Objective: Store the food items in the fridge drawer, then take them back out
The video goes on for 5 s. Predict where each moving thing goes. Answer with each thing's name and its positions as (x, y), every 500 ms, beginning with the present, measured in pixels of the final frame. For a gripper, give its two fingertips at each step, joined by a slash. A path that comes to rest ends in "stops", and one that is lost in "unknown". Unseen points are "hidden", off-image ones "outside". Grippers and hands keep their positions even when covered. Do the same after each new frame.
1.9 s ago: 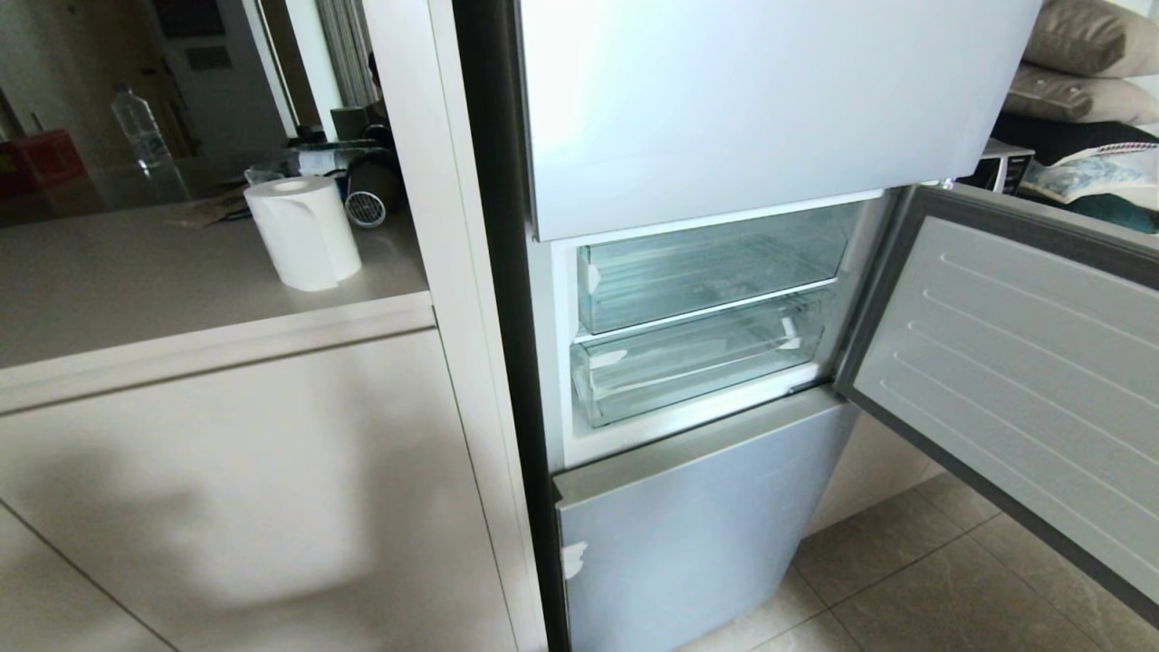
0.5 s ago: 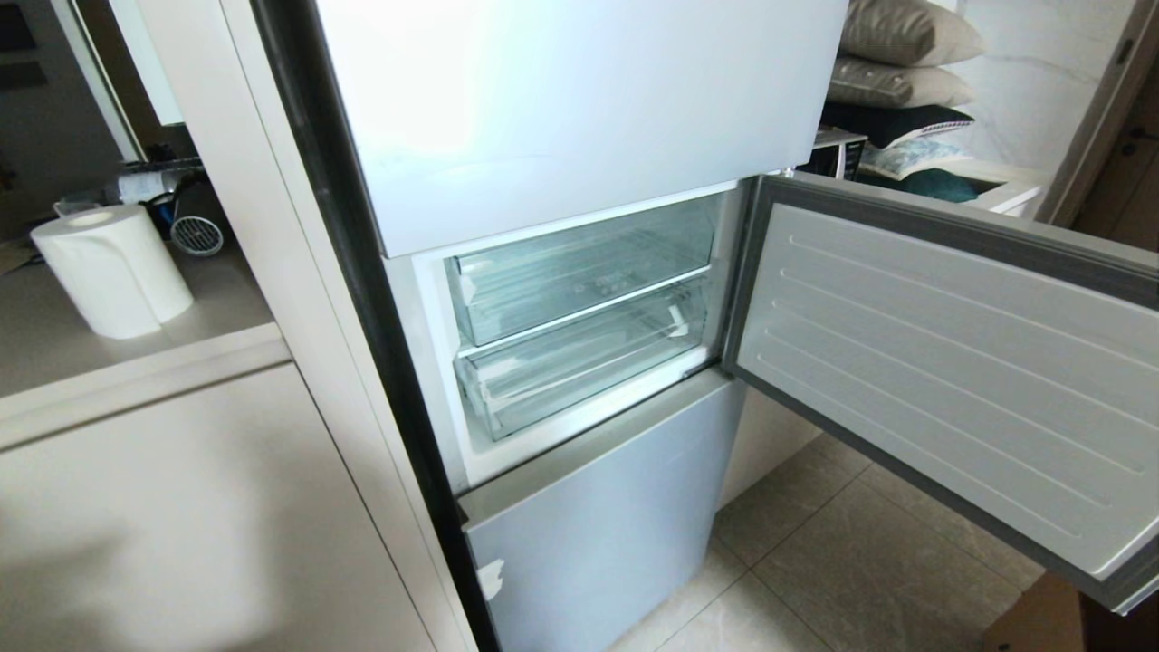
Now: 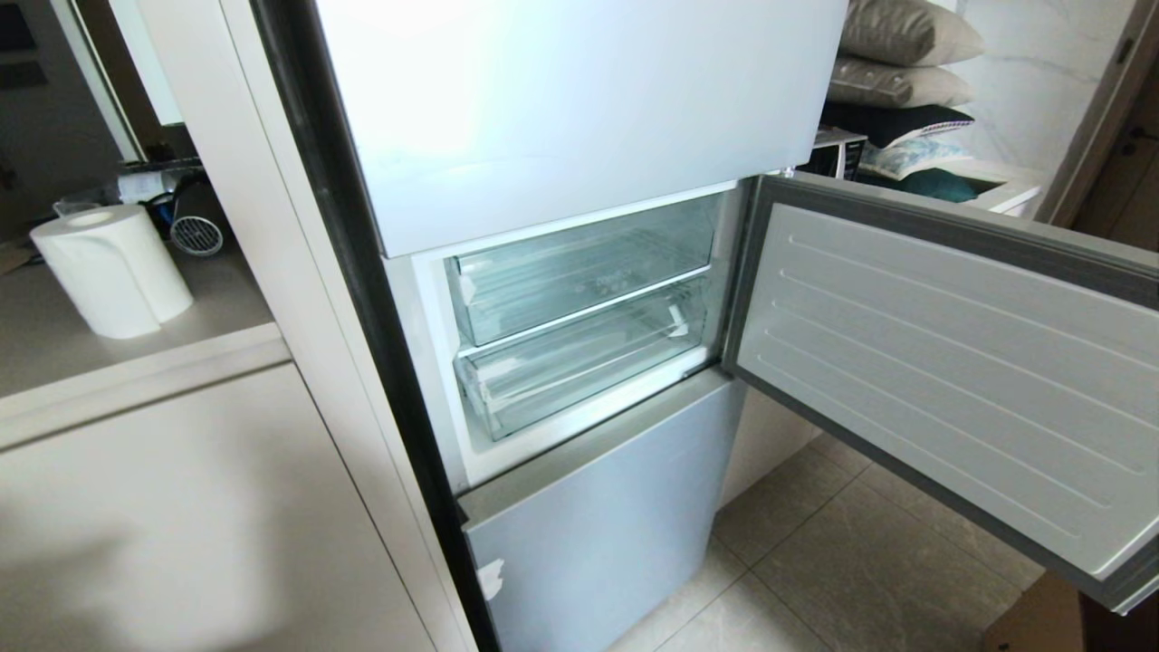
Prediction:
left gripper: outside outside outside (482, 442)/(487, 449) (533, 426)/(540, 431) (545, 404)/(553, 407) (547, 393)/(554, 397) (542, 381)/(549, 385) (551, 391)/(558, 395) (453, 359)/(459, 366) (368, 331)/(373, 340)

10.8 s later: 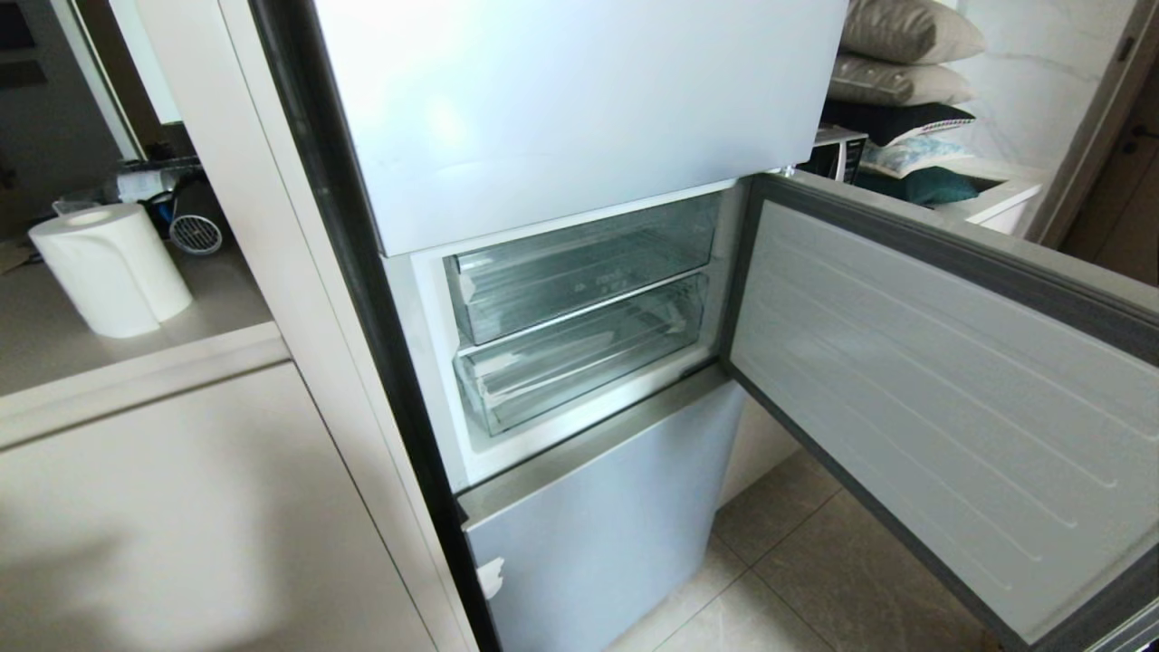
silver middle fridge door: (960, 409) (937, 419) (914, 429) (889, 438) (858, 440) (797, 430) (727, 411) (657, 391) (699, 410) (655, 382) (596, 346)
right gripper: outside outside outside (1003, 379)/(1007, 371) (960, 395)/(963, 388) (854, 347)/(856, 340) (796, 323)/(798, 316) (741, 300)/(743, 293) (767, 348)/(770, 341) (691, 336)/(694, 329) (598, 313)/(599, 308)

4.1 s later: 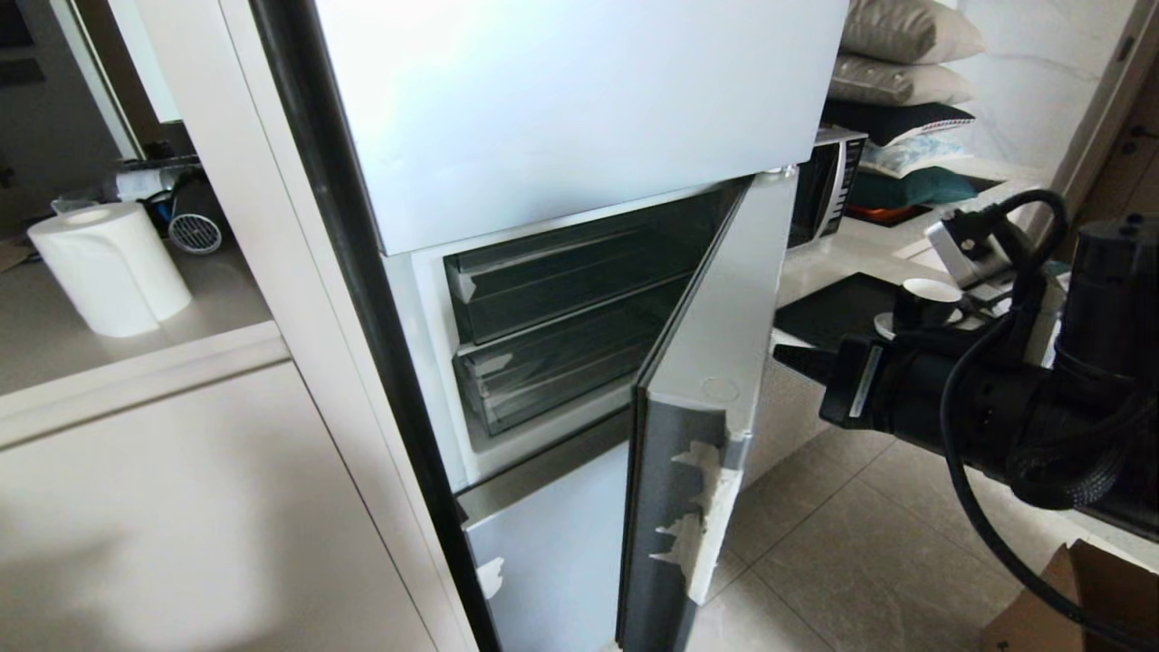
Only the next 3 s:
silver middle fridge door: (706, 413) (647, 377) (595, 345) (589, 334) stops
right gripper: (771, 355)/(775, 348) (678, 333)/(681, 326) (595, 316)/(597, 311) (575, 339)/(577, 334) (685, 417)/(688, 407) (1085, 514)/(1090, 505) outside

